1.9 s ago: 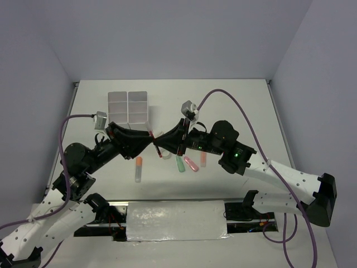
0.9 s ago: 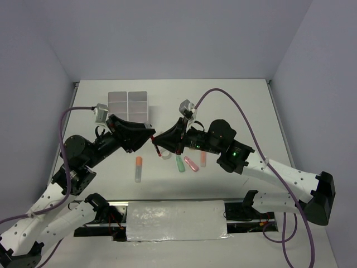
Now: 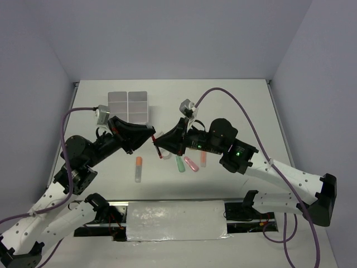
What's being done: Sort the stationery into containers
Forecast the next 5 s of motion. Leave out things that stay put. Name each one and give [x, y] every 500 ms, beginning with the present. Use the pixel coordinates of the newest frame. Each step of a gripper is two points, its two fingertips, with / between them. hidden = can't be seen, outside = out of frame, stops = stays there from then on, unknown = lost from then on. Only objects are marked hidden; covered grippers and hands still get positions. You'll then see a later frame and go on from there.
red pen with clear cap: [154, 141] [156, 143] [154, 140] [152, 138] [152, 131] [152, 135] [152, 142] [152, 143] [147, 132] hidden hidden
robot's left gripper: [155, 128]/[156, 130] [157, 132]/[158, 133] [155, 127]/[156, 129] [154, 125]/[154, 127] [156, 132]/[165, 144] [150, 132]/[157, 144] [151, 132]/[158, 141] [155, 137]/[155, 137] [147, 122]/[147, 122] [128, 88]/[128, 88] [131, 78]/[131, 78]
robot's right gripper: [155, 140]/[155, 139] [156, 143]/[156, 142] [154, 138]/[154, 137] [153, 137]/[153, 136] [150, 130]/[151, 129] [151, 135]/[152, 134] [152, 142]/[152, 141] [152, 144]/[152, 143] [161, 153]/[166, 134] [179, 154]/[186, 136] [177, 161]/[182, 144]

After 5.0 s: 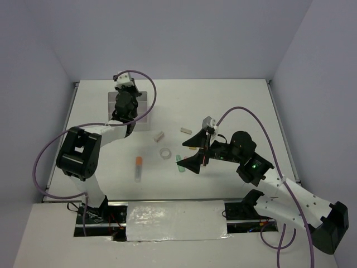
grey highlighter with orange cap: [138, 169] [138, 169] [138, 169] [138, 169] [138, 169] [138, 169] [138, 169] [138, 154] [121, 103] [126, 93] [131, 94]
robot's left gripper: [131, 78]/[131, 78] [130, 88]/[137, 86] [124, 93]/[140, 88] [106, 94]/[123, 86] [123, 153]/[139, 148] [128, 164]/[143, 161] [132, 167]/[141, 166] [139, 149]/[139, 149] [122, 101]/[123, 100] [126, 86]/[127, 86] [133, 93]/[133, 93]
robot's right gripper: [177, 162]/[182, 144] [177, 162]/[182, 143] [177, 162]/[182, 143] [177, 149]/[189, 138] [187, 143]/[202, 136] [197, 147]/[214, 142] [197, 149]/[214, 142] [196, 152]/[212, 144] [193, 153]/[207, 145] [189, 154]/[203, 145] [188, 157]/[201, 147]

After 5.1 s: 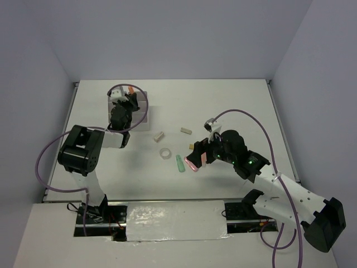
grey highlighter with orange cap: [133, 95] [135, 102] [140, 111] [140, 111] [140, 111] [140, 111] [140, 111] hidden hidden hidden [140, 111]
peach highlighter with yellow cap: [203, 155] [203, 155] [203, 155] [203, 155] [203, 155] [202, 155] [193, 143] [178, 149] [174, 139] [167, 128] hidden
robot's left gripper: [133, 93]/[133, 93] [128, 97]/[138, 95] [122, 95]/[134, 92] [120, 113]/[136, 107] [116, 131]/[133, 126] [131, 134]/[147, 131] [166, 135]/[175, 138] [174, 134]/[183, 138] [177, 136]/[180, 136] [152, 106]/[156, 106] [130, 97]/[134, 96]
robot's right gripper: [187, 157]/[201, 148] [187, 157]/[200, 147] [186, 156]/[201, 149] [195, 151]/[207, 148] [201, 157]/[206, 156] [202, 157]/[203, 156] [192, 144]/[195, 143] [175, 153]/[177, 151] [175, 148]/[178, 146] [185, 147]/[199, 138] [187, 155]/[200, 144]

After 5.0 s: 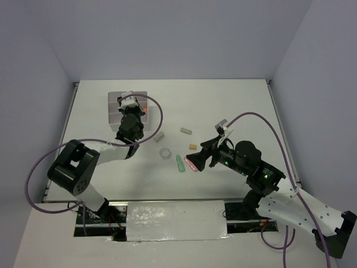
pink correction tape: [191, 164] [191, 164] [191, 164] [191, 164] [191, 164] [191, 164] [187, 161] [176, 152] [169, 149] [164, 149] [160, 145]
robot's left gripper: [130, 97]/[134, 96] [126, 94]/[130, 93] [120, 99]/[132, 94] [108, 95]/[125, 85] [112, 137]/[129, 132] [112, 144]/[130, 142] [120, 144]/[137, 143] [152, 142]/[161, 143] [163, 143]/[172, 143] [167, 141]/[168, 141] [162, 135]/[163, 136]
robot's right gripper: [187, 155]/[200, 144] [186, 158]/[199, 146] [185, 159]/[199, 146] [184, 157]/[198, 148] [189, 158]/[200, 153] [190, 168]/[197, 164] [190, 163]/[194, 161] [174, 155]/[178, 152] [167, 154]/[171, 151] [162, 153]/[166, 150] [166, 150]/[179, 139]

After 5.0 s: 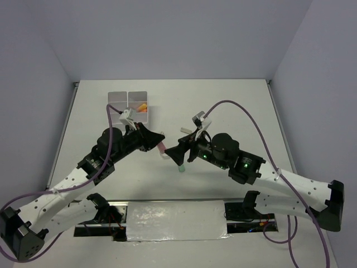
pink correction tape: [161, 146] [150, 140] [140, 138] [131, 137] [125, 136] [124, 133] hidden hidden hidden hidden hidden
robot's left gripper: [162, 136]/[164, 136] [151, 131]/[153, 131] [139, 128]/[141, 128] [131, 128]/[133, 128] [123, 128]/[125, 127] [118, 124]/[120, 123] [119, 112]/[121, 111] [120, 105]/[122, 104] [122, 105]/[124, 104] [125, 107]/[127, 106] [127, 108]/[130, 107]
robot's right gripper: [165, 150]/[178, 140] [186, 148]/[202, 137] [189, 152]/[206, 141] [190, 153]/[207, 142] [190, 154]/[206, 144] stops

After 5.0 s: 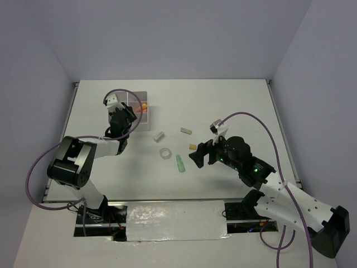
green correction tape: [180, 164] [180, 164] [180, 164] [178, 164] [173, 157] [171, 153] [170, 148] [168, 142] hidden hidden hidden
robot's left gripper: [127, 108]/[130, 107] [124, 108]/[135, 103] [114, 107]/[130, 98] [101, 134]/[118, 126] [131, 144]/[143, 140] [161, 143]/[170, 143] [170, 142]/[172, 142] [159, 128]/[161, 127] [132, 107]/[135, 107] [131, 104]/[134, 104] [129, 109]/[137, 106]
robot's right gripper: [190, 154]/[204, 145] [188, 155]/[202, 146] [178, 165]/[192, 158] [174, 167]/[179, 164] [175, 166]/[179, 163] [171, 155]/[175, 152] [168, 151]/[172, 149] [170, 151]/[187, 141] [186, 148]/[204, 139] stops

